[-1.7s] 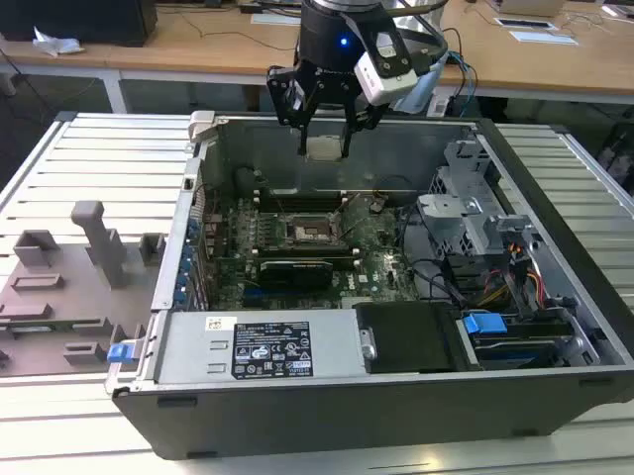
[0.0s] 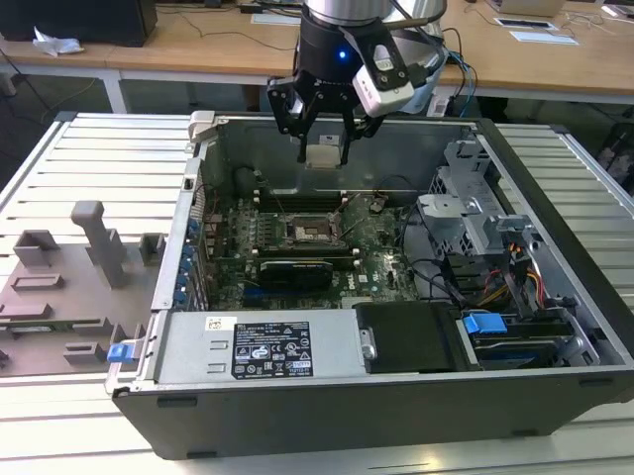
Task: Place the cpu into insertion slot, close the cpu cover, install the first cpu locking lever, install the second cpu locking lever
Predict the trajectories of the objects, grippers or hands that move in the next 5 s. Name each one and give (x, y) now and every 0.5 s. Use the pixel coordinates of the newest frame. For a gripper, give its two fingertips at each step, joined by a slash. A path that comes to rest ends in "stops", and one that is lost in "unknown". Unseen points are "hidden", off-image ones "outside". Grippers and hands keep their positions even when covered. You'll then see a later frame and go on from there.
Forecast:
square silver CPU chip: (323, 156) (323, 159) (322, 162) (322, 165) (322, 168) (321, 171) (321, 174) (321, 177) (321, 179) stops
gripper: (340, 162)/(305, 161) (339, 165)/(305, 164) (339, 168)/(305, 167) (339, 170)/(305, 169) (338, 173)/(304, 171) (338, 175)/(304, 174) (337, 180)/(304, 179) (337, 182)/(304, 181) (337, 184)/(304, 183) stops

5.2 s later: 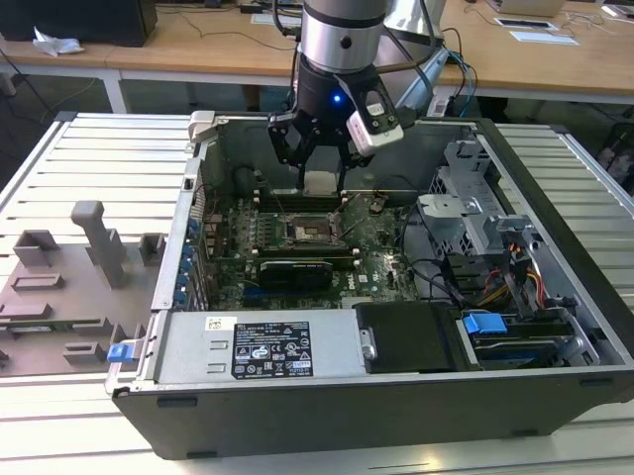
square silver CPU chip: (320, 184) (320, 186) (320, 188) (319, 189) (319, 190) (319, 192) (319, 195) (318, 197) stops
gripper: (336, 188)/(304, 187) (336, 190)/(304, 189) (336, 191)/(304, 190) (336, 193)/(303, 192) (335, 194)/(303, 193) (335, 196)/(303, 195) (335, 199)/(303, 198) (334, 201)/(303, 200) (334, 204)/(303, 203) stops

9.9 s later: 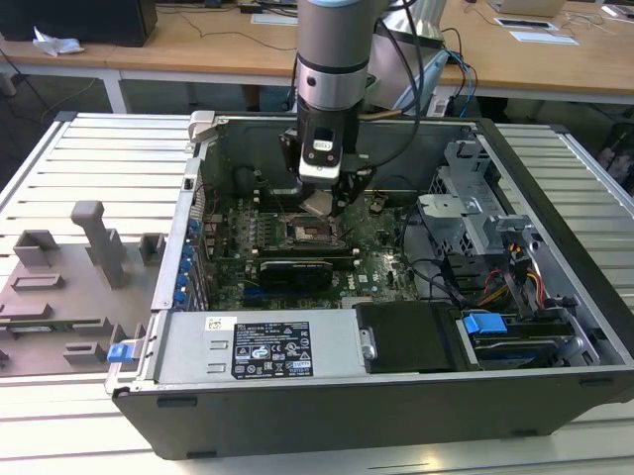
gripper: (335, 214)/(311, 200) (335, 215)/(312, 201) (335, 216)/(312, 201) (334, 217)/(313, 201) (334, 218)/(314, 202) (334, 220)/(316, 203) (333, 223)/(317, 205) stops

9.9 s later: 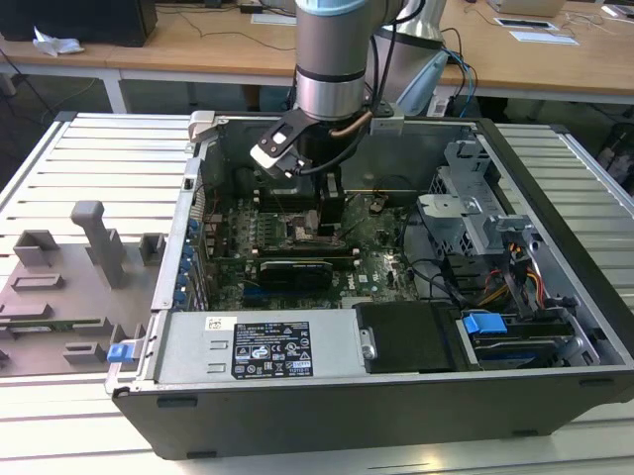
gripper: (325, 235)/(321, 215) (325, 238)/(321, 218) (321, 235)/(317, 216) (316, 235)/(312, 215) (314, 236)/(311, 217) (313, 239)/(311, 219) (313, 239)/(310, 220) (313, 240)/(311, 220) (313, 241)/(311, 221) (313, 242)/(311, 220) (314, 233)/(311, 211)

